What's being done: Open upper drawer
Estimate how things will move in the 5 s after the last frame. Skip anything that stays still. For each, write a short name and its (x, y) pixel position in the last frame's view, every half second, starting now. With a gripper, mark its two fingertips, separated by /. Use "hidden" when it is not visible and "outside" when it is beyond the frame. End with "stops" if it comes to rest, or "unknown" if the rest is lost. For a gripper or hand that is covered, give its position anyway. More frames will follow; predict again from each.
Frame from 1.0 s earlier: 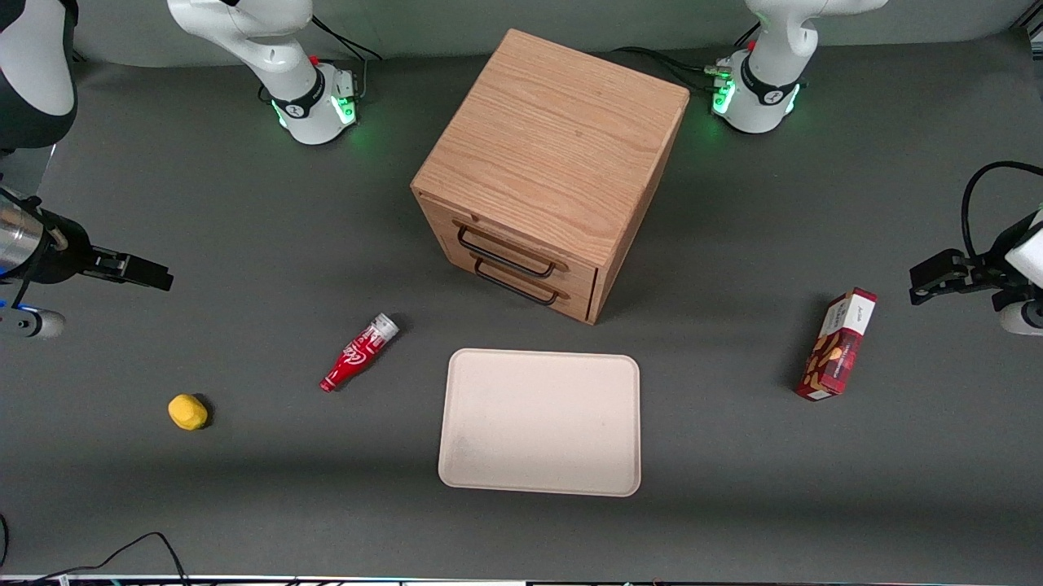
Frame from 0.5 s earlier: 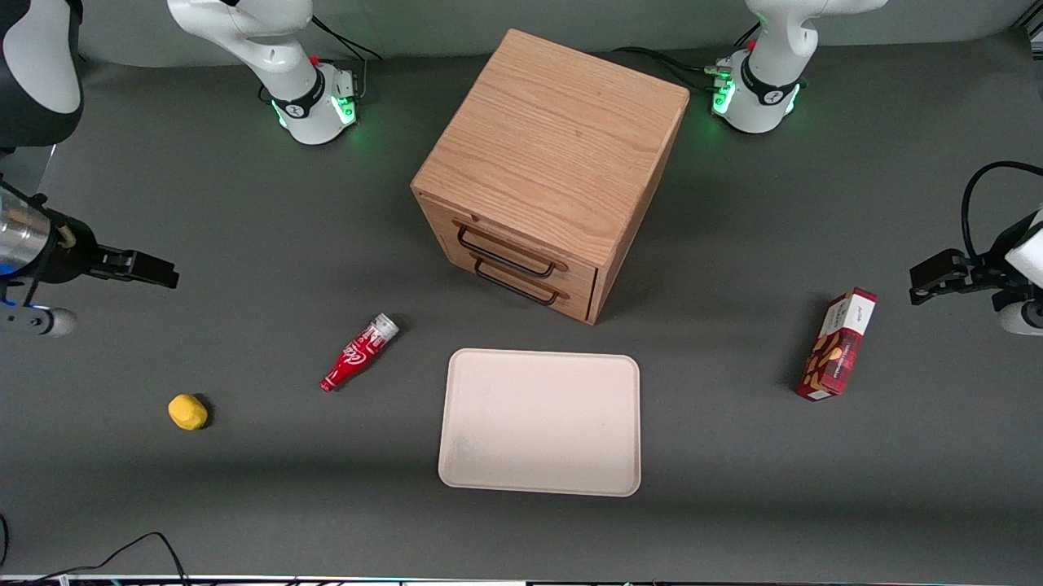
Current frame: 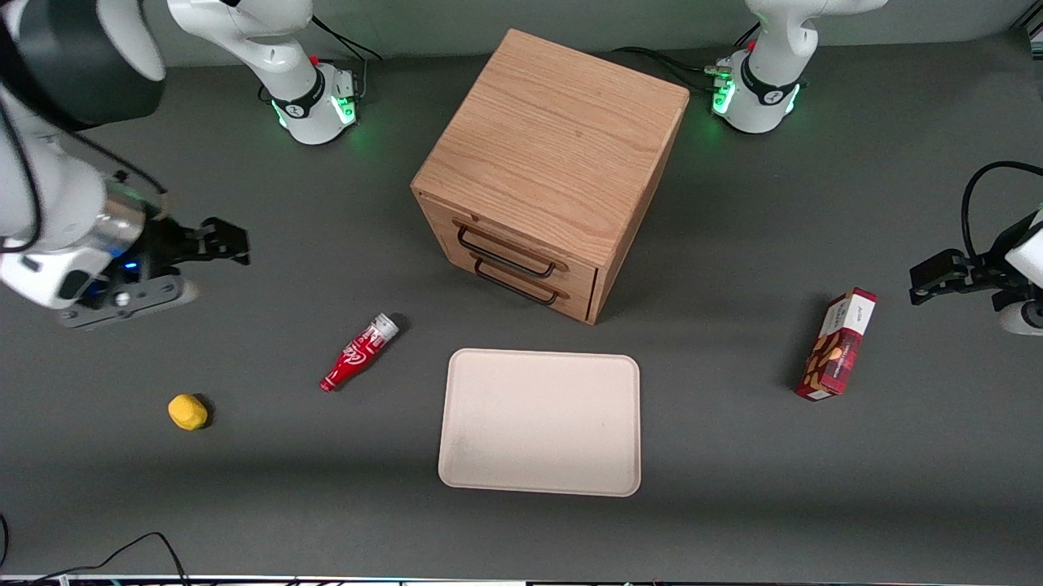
wooden upper drawer with black handle: (536, 194) (536, 194) (536, 194) (536, 194) (532, 202) (514, 237) (496, 272) (484, 296) stops
gripper: (186, 277)/(248, 259) (319, 267)/(370, 229) (387, 289)/(424, 242) (448, 296)/(479, 249) (478, 302)/(505, 256) (470, 321)/(496, 275) (424, 381)/(452, 334) (395, 415)/(428, 367) (425, 389)/(465, 345) (387, 362)/(436, 326) (263, 318)/(326, 309)

